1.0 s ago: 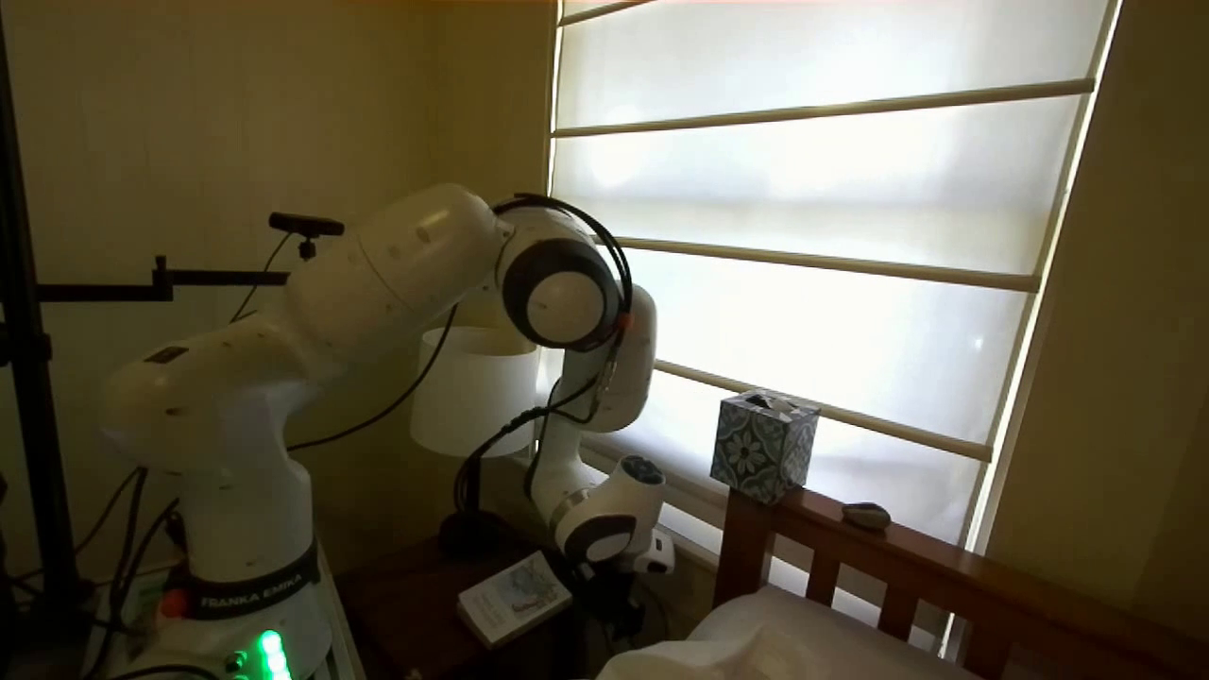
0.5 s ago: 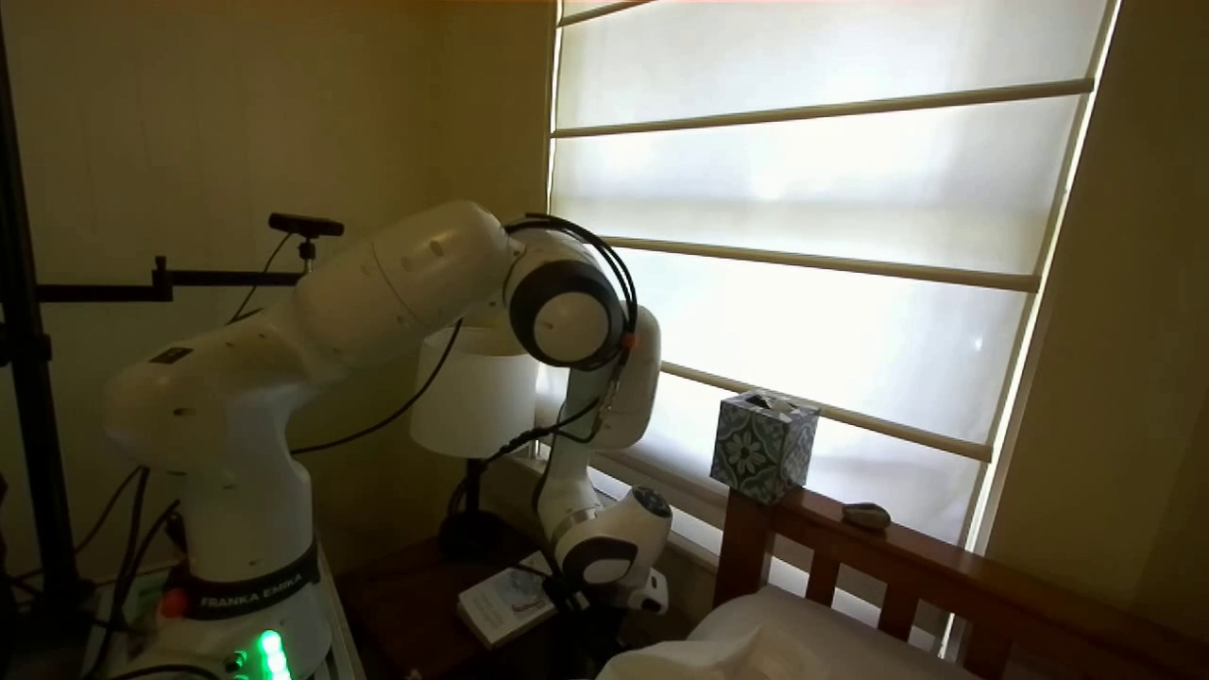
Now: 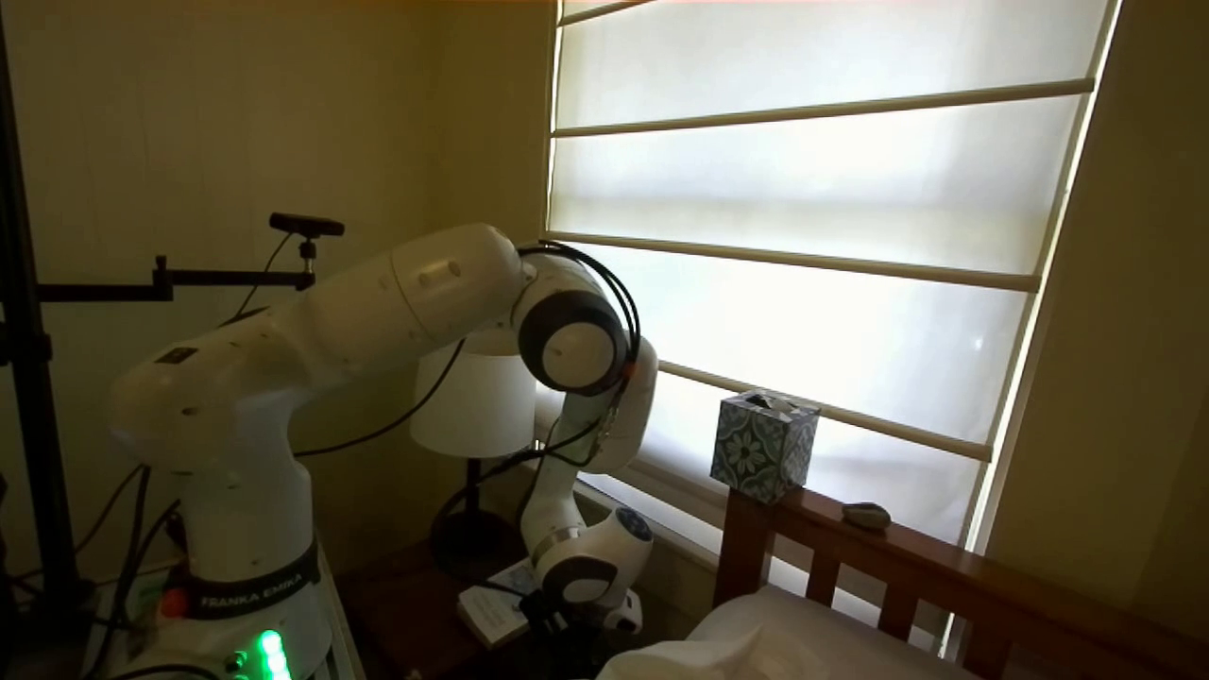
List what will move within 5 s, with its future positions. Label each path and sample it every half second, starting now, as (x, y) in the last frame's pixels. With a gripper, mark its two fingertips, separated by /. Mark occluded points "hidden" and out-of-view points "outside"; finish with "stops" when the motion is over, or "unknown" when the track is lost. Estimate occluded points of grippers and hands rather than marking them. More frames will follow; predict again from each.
gripper: outside/(535, 652) (560, 675)/(533, 632) (551, 676)/(526, 632) (538, 677)/(513, 634) (537, 675)/(512, 633) (541, 657)/(515, 617) (547, 650)/(525, 608) (538, 652)/(518, 609) (530, 641)/(517, 610) (524, 625)/(519, 613) (532, 612)/(526, 601)

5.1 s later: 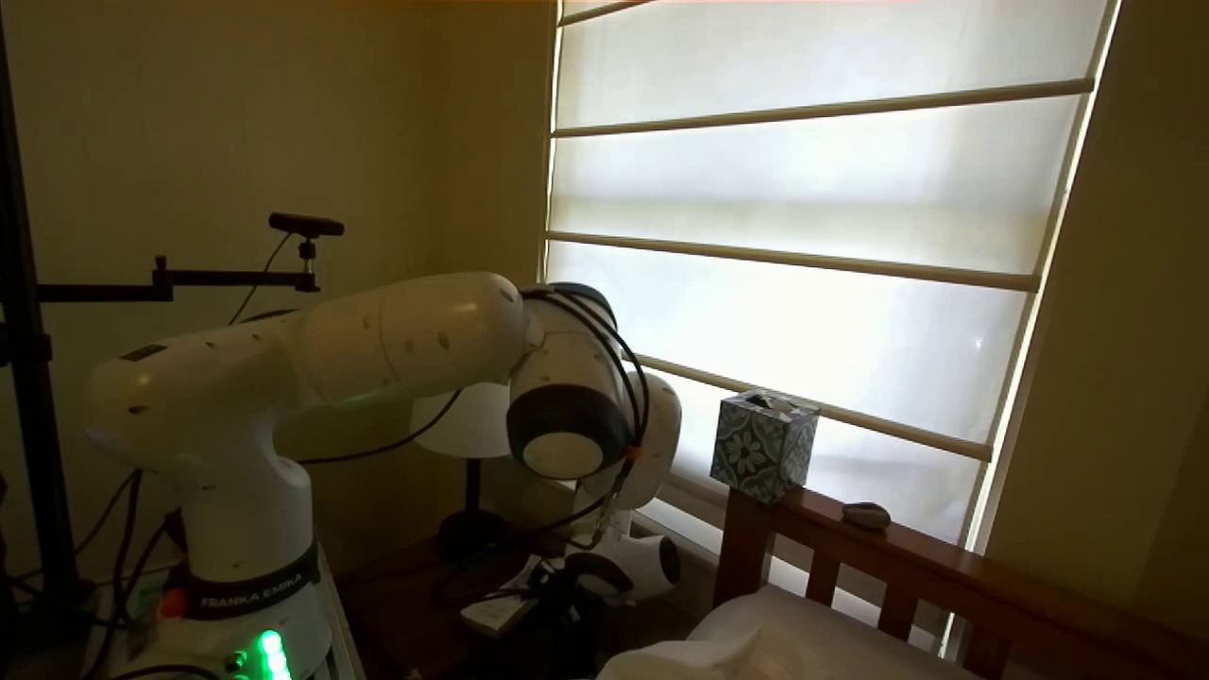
white paperback book: (514, 595) (510, 594) (515, 581) (523, 589) hidden hidden hidden hidden (598, 515) (614, 520) (666, 526)
gripper: (531, 609)/(525, 599) (527, 595)/(519, 586) (536, 545)/(527, 538) (557, 546)/(549, 537) (554, 570)/(547, 559) (553, 571)/(545, 560) (582, 536)/(573, 526) (601, 512)/(593, 502) (592, 517)/(584, 506) (612, 493)/(604, 485) (690, 489)/(682, 480)

